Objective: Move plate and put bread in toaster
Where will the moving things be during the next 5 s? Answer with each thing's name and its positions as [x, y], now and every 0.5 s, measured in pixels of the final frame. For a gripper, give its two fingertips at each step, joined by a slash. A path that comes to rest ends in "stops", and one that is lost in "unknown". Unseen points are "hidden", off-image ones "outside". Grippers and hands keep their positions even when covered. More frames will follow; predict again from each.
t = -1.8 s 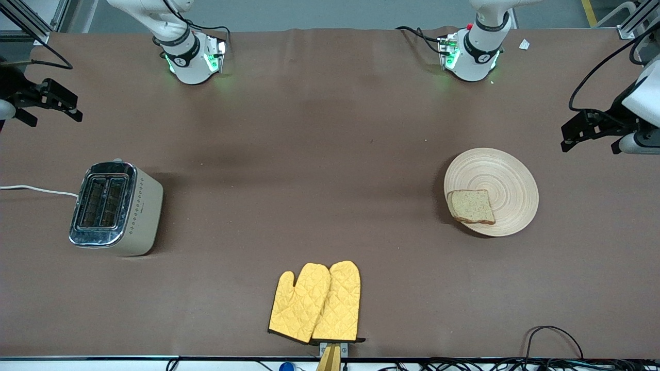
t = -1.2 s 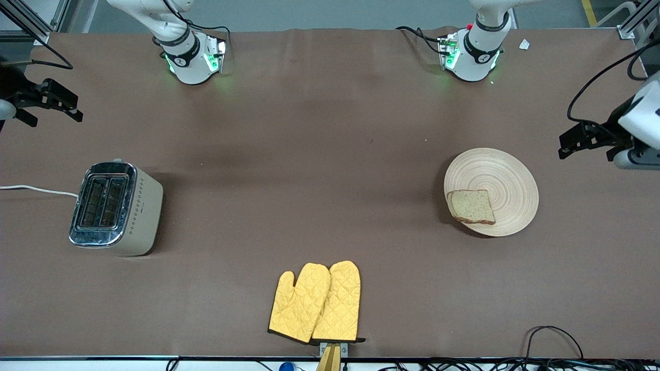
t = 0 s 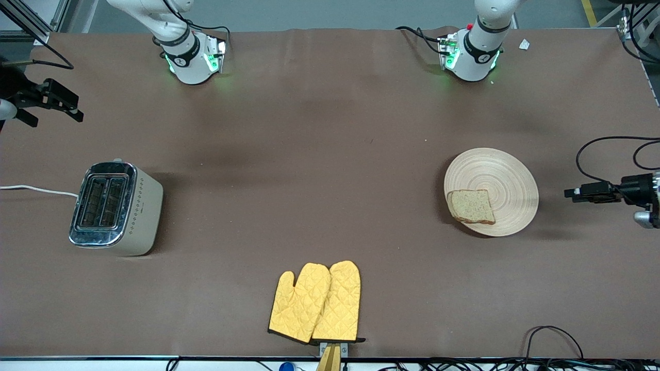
round wooden plate: [491, 192] [491, 192] [491, 192] [490, 192] [489, 192] [467, 188] [413, 189] [365, 191] [358, 190] [352, 190] [350, 190]
slice of bread: [471, 206] [471, 206] [471, 206] [470, 207] [468, 207] [446, 204] [391, 205] [342, 206] [336, 205] [329, 204] [327, 204]
robot's left gripper: [565, 194]/[572, 199] [542, 201]/[544, 204] [538, 201]/[539, 204] [533, 201]/[533, 203] [531, 200]/[532, 201] [509, 199]/[509, 200] [460, 203]/[460, 204] [399, 199]/[400, 200] [388, 199]/[389, 200] [402, 207]/[407, 212] [488, 197]/[495, 211]
robot's right gripper: [39, 124]/[81, 119] [39, 124]/[81, 119] [39, 124]/[81, 119] [39, 124]/[81, 119] [39, 124]/[81, 119] [40, 124]/[83, 119] [40, 124]/[83, 119] [68, 134]/[109, 128] [185, 196]/[219, 194] [215, 205]/[247, 205] [243, 199]/[274, 199]

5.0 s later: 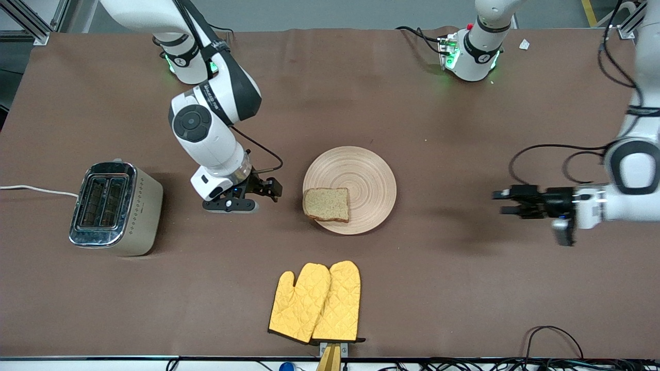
robot's left gripper: [495, 195]/[502, 209] [572, 178]/[584, 191] [567, 151]/[591, 160] [561, 148]/[600, 154] [599, 162]/[648, 164] [598, 143]/[649, 146] [588, 137]/[638, 140] [574, 138]/[620, 140] [558, 134]/[603, 135] [557, 133]/[602, 135] [546, 132]/[591, 134]
robot's right gripper: [245, 199]/[275, 200] [258, 199]/[288, 200] [286, 207]/[314, 207] [293, 210]/[319, 210] [295, 208]/[314, 208] [294, 204]/[310, 204] [297, 202]/[310, 203] [301, 202]/[313, 202] stops

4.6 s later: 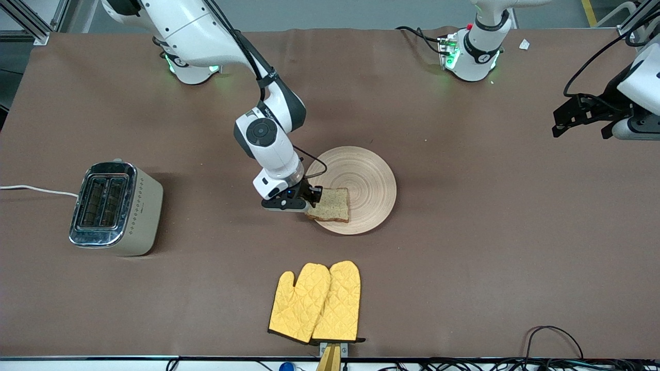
slice of bread: [327, 204] [327, 204] [327, 204] [327, 204] [327, 204] [322, 206] [269, 196] [194, 178] [116, 188] [106, 197] [107, 209]
robot's left gripper: [556, 133]/[601, 135] [544, 132]/[589, 134] stops
robot's right gripper: [302, 205]/[314, 206] [302, 206]/[313, 206] [301, 206]/[312, 206] [302, 207]/[309, 207] [304, 208]/[305, 208] [300, 208]/[301, 208] [254, 183]/[254, 183] [160, 166]/[160, 166] [78, 174]/[79, 174] [64, 190]/[65, 190] [71, 205]/[71, 206]

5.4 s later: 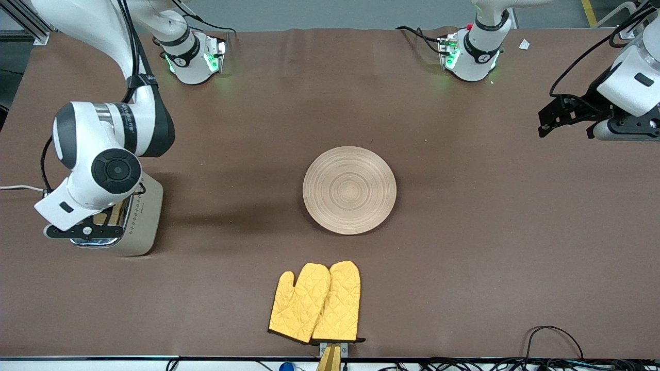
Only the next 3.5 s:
robot's right gripper: [72, 204]/[72, 204] [71, 202]/[72, 202] [69, 198]/[70, 198] [68, 198]/[69, 198] [70, 205]/[71, 205] [68, 209]/[100, 210] [80, 178]/[125, 182] [2, 101]/[53, 107]

